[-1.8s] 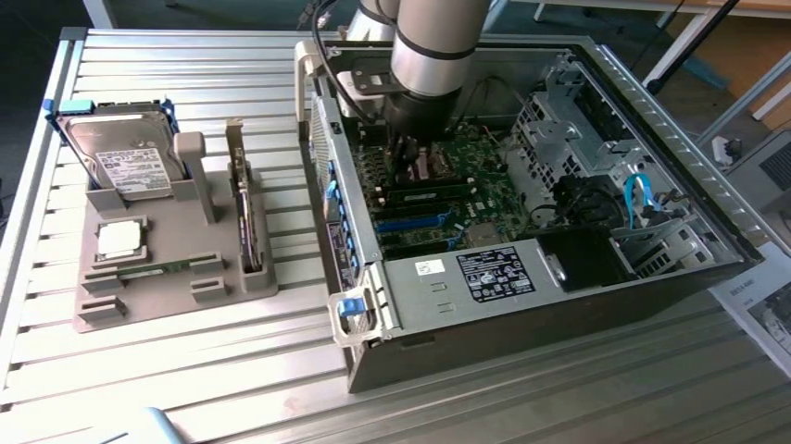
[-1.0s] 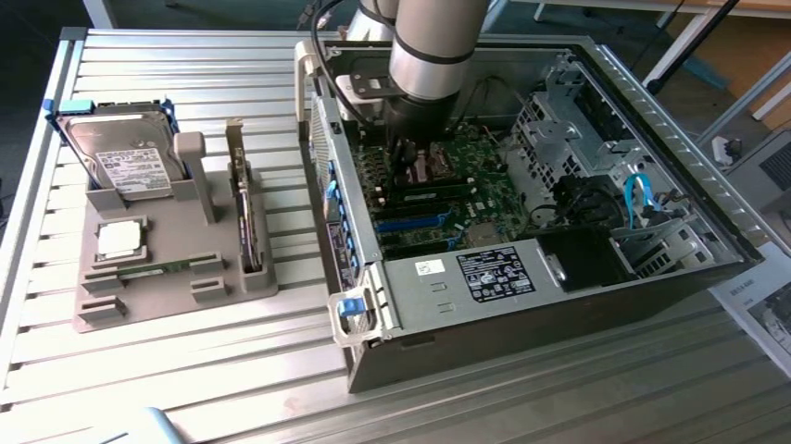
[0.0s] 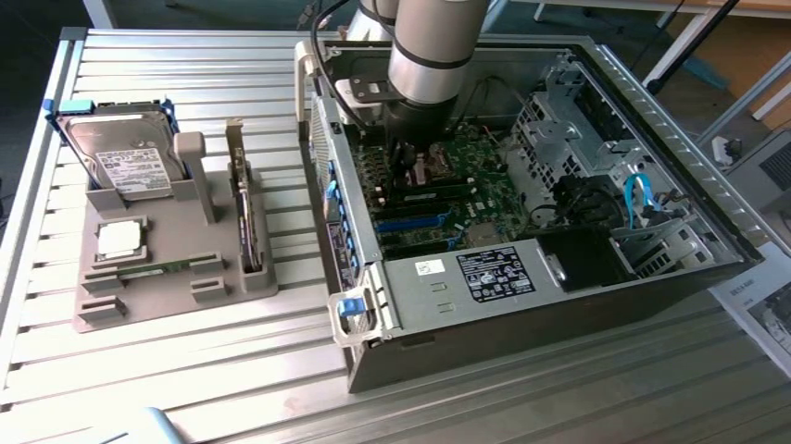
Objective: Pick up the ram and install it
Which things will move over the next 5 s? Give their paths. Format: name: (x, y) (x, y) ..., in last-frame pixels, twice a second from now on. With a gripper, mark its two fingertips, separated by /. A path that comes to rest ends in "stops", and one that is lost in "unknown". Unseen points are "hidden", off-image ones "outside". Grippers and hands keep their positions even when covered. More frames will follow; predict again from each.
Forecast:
gripper: (384, 244)/(384, 244) (384, 245)/(384, 245) (384, 246)/(384, 246) (384, 243)/(384, 243) (385, 236)/(385, 236) (385, 228)/(385, 229) (385, 220)/(385, 220) (386, 213)/(386, 213) (386, 211)/(386, 211) (395, 211)/(395, 211) (414, 212)/(414, 212)

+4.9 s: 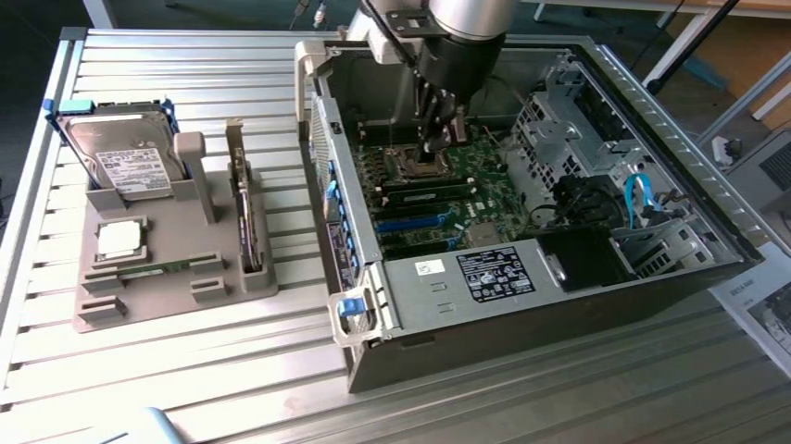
gripper: (410, 211)/(410, 212) (428, 212)/(428, 212) (442, 212)/(442, 212) (451, 213)/(451, 213) (452, 208)/(452, 208) (454, 201)/(454, 201) (456, 196)/(456, 196) stops

